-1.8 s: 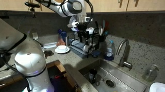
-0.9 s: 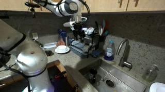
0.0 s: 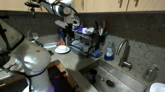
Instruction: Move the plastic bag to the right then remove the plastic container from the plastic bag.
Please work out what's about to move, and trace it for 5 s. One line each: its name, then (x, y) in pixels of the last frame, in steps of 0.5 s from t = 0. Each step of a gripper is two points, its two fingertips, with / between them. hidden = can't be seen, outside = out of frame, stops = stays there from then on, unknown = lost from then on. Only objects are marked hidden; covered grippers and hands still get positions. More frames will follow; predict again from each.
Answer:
gripper: (71, 41)/(66, 37) (70, 41)/(65, 38) (67, 41)/(62, 38) (60, 42)/(56, 37) (56, 42)/(51, 37) (55, 42)/(50, 37) (53, 43)/(48, 38) (46, 46)/(40, 41) (42, 50)/(36, 45) (41, 51)/(35, 45) (38, 53)/(31, 48)

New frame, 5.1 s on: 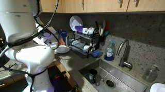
white plastic bag: (26, 59) (26, 59) (26, 59) hidden hidden hidden (42, 55) (48, 55) (54, 55) (58, 53) (62, 53)
gripper: (38, 53)/(31, 49) (39, 54)/(33, 50) (37, 53)/(35, 52) (38, 52)/(38, 52) (42, 52)/(42, 52) (46, 49)/(46, 49) (50, 47)/(50, 47) (53, 45)/(53, 45) (58, 42)/(58, 42) (63, 40)/(63, 40) (68, 40)/(68, 40)

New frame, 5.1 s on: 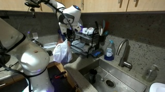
white plastic bag: (63, 53) (64, 54) (66, 56) (66, 57) (67, 57) (67, 57) (69, 57) stops
gripper: (68, 40)/(68, 40) (70, 43)/(70, 43) (71, 49)/(71, 49) (72, 55)/(72, 54) (71, 55)/(71, 53) (63, 48)/(62, 43) (50, 45)/(47, 40) (46, 47)/(44, 45) (51, 48)/(51, 47) (58, 48)/(58, 48) (61, 49)/(61, 49)

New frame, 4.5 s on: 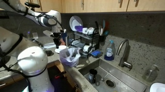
gripper: (58, 48)/(58, 48) (61, 49)/(61, 49) (59, 49)/(58, 48) (67, 50)/(62, 47) (72, 50)/(67, 48) (75, 52)/(68, 50) (73, 54)/(66, 53) (70, 55)/(68, 55) (71, 55)/(69, 54) (74, 55)/(68, 53) (75, 55)/(71, 53)

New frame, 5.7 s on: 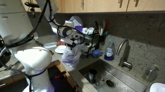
gripper: (72, 49)/(72, 49) (69, 48)/(69, 48) (67, 48)/(67, 48) (66, 49)/(66, 49) (71, 48)/(67, 47) (74, 48)/(69, 45) (76, 50)/(71, 47) (76, 54)/(73, 52) (77, 58)/(74, 56) (76, 58)/(75, 58) (75, 58)/(75, 58)

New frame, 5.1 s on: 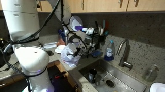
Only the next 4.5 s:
gripper: (75, 57)/(75, 57) (76, 56)/(75, 56) (78, 60)/(75, 56) (77, 62)/(73, 57) (75, 62)/(73, 59) (75, 58)/(75, 58) (75, 55)/(75, 55) (74, 53)/(74, 53) (73, 59)/(72, 56) (75, 63)/(73, 56)

